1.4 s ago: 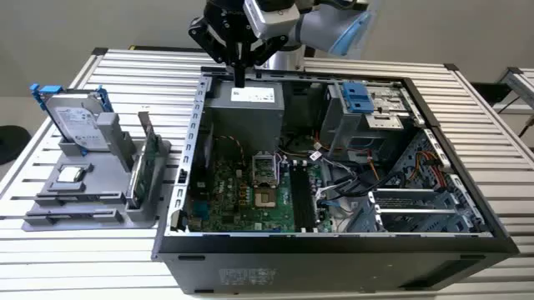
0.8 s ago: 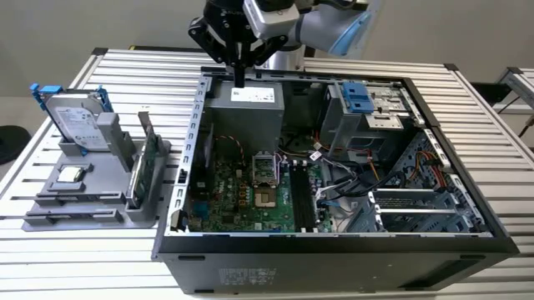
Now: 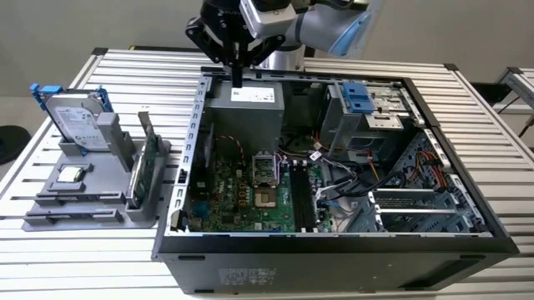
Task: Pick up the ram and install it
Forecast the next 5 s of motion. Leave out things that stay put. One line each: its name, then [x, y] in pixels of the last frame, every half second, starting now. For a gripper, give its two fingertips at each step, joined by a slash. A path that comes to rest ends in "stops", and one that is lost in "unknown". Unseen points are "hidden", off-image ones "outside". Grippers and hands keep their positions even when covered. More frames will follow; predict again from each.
gripper: [238, 84]/[238, 84] [237, 84]/[237, 84] [236, 84]/[236, 84] [234, 84]/[234, 84] [233, 84]/[233, 84] [231, 84]/[231, 84] [229, 84]/[229, 84] [228, 83]/[228, 83] [226, 83]/[226, 83] [224, 83]/[224, 83] [220, 83]/[220, 83]

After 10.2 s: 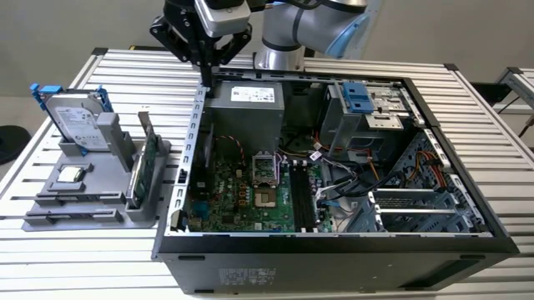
gripper: [210, 83]/[210, 83] [209, 83]/[209, 83] [208, 83]/[208, 83] [207, 83]/[207, 83] [206, 83]/[206, 83] [205, 83]/[205, 83] [203, 83]/[203, 83] [201, 83]/[201, 83] [199, 83]/[199, 83] stops

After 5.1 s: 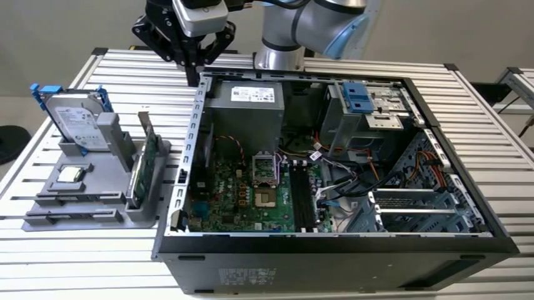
gripper: [196, 83]/[196, 83] [194, 83]/[194, 83] [192, 83]/[192, 83] [191, 83]/[191, 83] [190, 83]/[190, 83] [188, 83]/[188, 83] [186, 83]/[186, 83] [185, 83]/[185, 83] [183, 83]/[183, 83] stops

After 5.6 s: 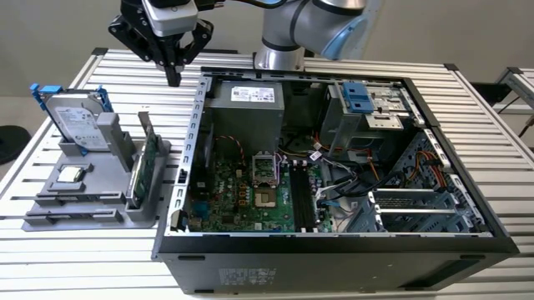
gripper: [176, 83]/[176, 83] [174, 83]/[174, 83] [172, 83]/[172, 83] [170, 83]/[170, 83] [168, 83]/[168, 83] [166, 83]/[166, 83] [163, 83]/[163, 83] [161, 83]/[161, 83] [159, 83]/[159, 83] [157, 83]/[157, 83] [155, 83]/[155, 83]

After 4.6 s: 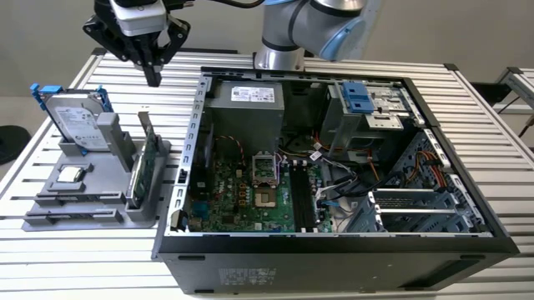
gripper: [156, 83]/[156, 83] [154, 83]/[154, 83] [152, 83]/[152, 83] [150, 83]/[150, 83] [148, 83]/[148, 83] [146, 82]/[146, 82] [142, 82]/[142, 82] [139, 82]/[139, 82] [135, 82]/[135, 82] [132, 82]/[132, 82] [128, 82]/[128, 82]

